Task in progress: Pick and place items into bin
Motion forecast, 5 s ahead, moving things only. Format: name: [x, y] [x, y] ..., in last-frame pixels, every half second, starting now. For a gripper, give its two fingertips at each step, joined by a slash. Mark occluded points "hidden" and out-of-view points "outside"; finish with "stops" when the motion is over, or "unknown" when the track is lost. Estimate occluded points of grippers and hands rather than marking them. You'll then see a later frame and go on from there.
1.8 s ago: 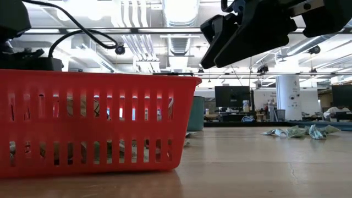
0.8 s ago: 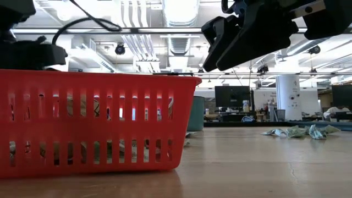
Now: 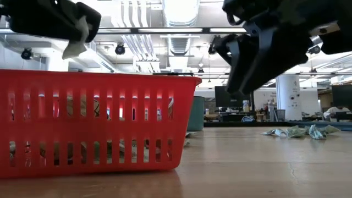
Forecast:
crumpled pale banknote: [76, 40] [76, 39] [87, 54] [99, 59] hidden hidden hidden hidden hidden hidden hidden
crumpled green banknote: [317, 133] [317, 133] [317, 133] [317, 133] [317, 132] [317, 132] [316, 132] [312, 127] [278, 82] [234, 25] [181, 16]
robot's left gripper: [82, 38]/[82, 38] [79, 39]/[79, 39] [86, 68]/[86, 68] [111, 63]/[93, 63] [111, 54]/[81, 52] [106, 51]/[75, 48] [104, 55]/[74, 52] [103, 56]/[73, 53] [105, 61]/[81, 62] [87, 84]/[72, 85] [73, 103]/[59, 106]
robot's right gripper: [242, 93]/[230, 93] [259, 98]/[252, 96] [277, 91]/[271, 90] [292, 98]/[288, 98] [305, 117]/[300, 115] [317, 127]/[308, 126] [321, 134]/[315, 132] [311, 127]/[311, 127] [274, 83]/[274, 83] [231, 26]/[231, 26] [179, 14]/[179, 14]

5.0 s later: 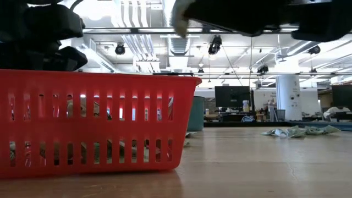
crumpled green banknote: [181, 16] [150, 57] hidden hidden hidden hidden hidden hidden hidden hidden hidden
robot's left gripper: [73, 103]/[59, 106] [69, 105]/[56, 108] [56, 111]/[44, 115] [37, 118]/[29, 121] [9, 132]/[6, 135] [6, 133]/[3, 136] [19, 132]/[18, 132] [69, 92]/[69, 92] [74, 51]/[74, 50] [56, 54]/[55, 54] [80, 54]/[67, 52]
robot's right gripper: [179, 14]/[179, 14] [151, 59]/[150, 59] [177, 48]/[164, 50] [218, 45]/[200, 48] [226, 55]/[209, 57] [226, 56]/[210, 58] [226, 57]/[211, 59] [234, 68]/[220, 69] [265, 97]/[253, 98] [264, 107]/[260, 105] [276, 112]/[273, 110]

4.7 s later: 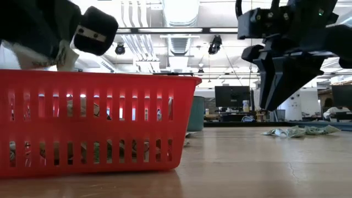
crumpled green banknote: [295, 132] [295, 132] [295, 132] [295, 133] [296, 132] [294, 125] [280, 105] [265, 91] hidden hidden [157, 108]
robot's left gripper: [63, 56]/[62, 56] [91, 56]/[62, 51] [96, 56]/[54, 49] [93, 53]/[52, 43] [96, 29]/[58, 13] [110, 33]/[87, 24] [107, 55]/[92, 53] [93, 75]/[78, 77] [88, 87]/[74, 91] [88, 92]/[76, 98] [88, 92]/[76, 98]
robot's right gripper: [268, 109]/[263, 107] [284, 119]/[280, 115] [290, 126]/[285, 122] [296, 137]/[292, 133] [295, 135]/[295, 135] [299, 128]/[299, 128] [283, 112]/[283, 112] [246, 72]/[246, 72] outside [148, 14]/[148, 14] [160, 48]/[151, 50]

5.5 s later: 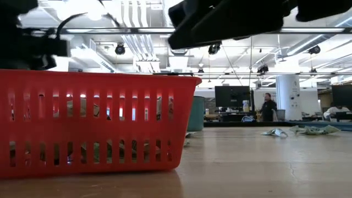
crumpled pale banknote: hidden hidden hidden hidden hidden [44, 38] [34, 66] [25, 95] [19, 112] stops
long creased banknote: [276, 133] [276, 133] [276, 133] [276, 133] [276, 133] [276, 133] [276, 133] [276, 133] [278, 133] [270, 124] [252, 65]
robot's left gripper: [50, 106]/[43, 112] [23, 122]/[16, 130] [15, 129]/[10, 134] [22, 127]/[21, 127] [62, 90]/[62, 90] [48, 11]/[48, 11] [68, 39]/[63, 38] [101, 47]/[60, 40] [90, 58]/[49, 48] [86, 77]/[68, 76] [91, 90]/[85, 98]
robot's right gripper: [195, 40]/[174, 46] [250, 51]/[226, 58] [275, 39]/[252, 44] [271, 65]/[266, 63] [293, 89]/[292, 86] [289, 100]/[287, 97] [278, 105]/[276, 102] [274, 127]/[272, 122] [279, 135]/[276, 132] [270, 127]/[270, 127] [248, 74]/[248, 74]

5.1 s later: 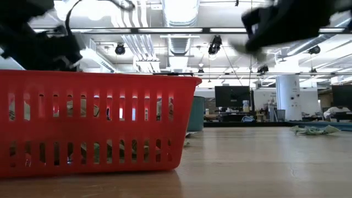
long creased banknote: [248, 51] [227, 8] [164, 14] [162, 31] [163, 39] [158, 46] [143, 87] [135, 111] stops
crumpled pale banknote: hidden hidden hidden hidden hidden hidden hidden hidden [88, 56] [55, 18] [56, 22]
robot's left gripper: [89, 96]/[83, 105] [86, 108]/[83, 117] [97, 117]/[93, 124] [95, 123]/[92, 128] [94, 125]/[93, 126] [93, 126]/[93, 126] [94, 126]/[94, 126] [97, 122]/[97, 122] [103, 81]/[103, 81] [48, 5]/[48, 5] [51, 25]/[51, 25]
robot's right gripper: [246, 51]/[246, 51] outside [160, 9]/[160, 9] [162, 35]/[162, 35] [163, 38]/[163, 38] [164, 25]/[164, 25] [157, 56]/[148, 59] [175, 53]/[162, 58] [237, 107]/[232, 103] [262, 113]/[259, 110] [283, 109]/[283, 106]

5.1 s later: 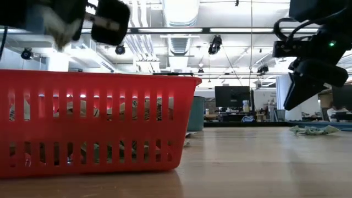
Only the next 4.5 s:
crumpled pale banknote: [59, 26] [80, 106] [81, 107] [81, 108] stops
crumpled green banknote: [304, 130] [304, 130] [304, 130] [304, 130] [304, 130] [304, 130] [304, 131] [297, 129] [273, 112] [243, 72]
robot's left gripper: [55, 37]/[55, 37] [82, 92]/[82, 92] [92, 95]/[92, 95] [102, 105]/[100, 105] [103, 98]/[89, 98] [97, 77]/[84, 74] [97, 75]/[84, 73] [95, 78]/[82, 75] [109, 72]/[101, 72] [123, 75]/[119, 78]
robot's right gripper: [286, 109]/[285, 107] [290, 113]/[289, 109] [290, 114]/[289, 111] [290, 115]/[288, 111] [290, 115]/[289, 111] [301, 127]/[301, 123] [295, 133]/[295, 129] [293, 131]/[292, 130] [263, 116]/[263, 116] [229, 64]/[229, 64]

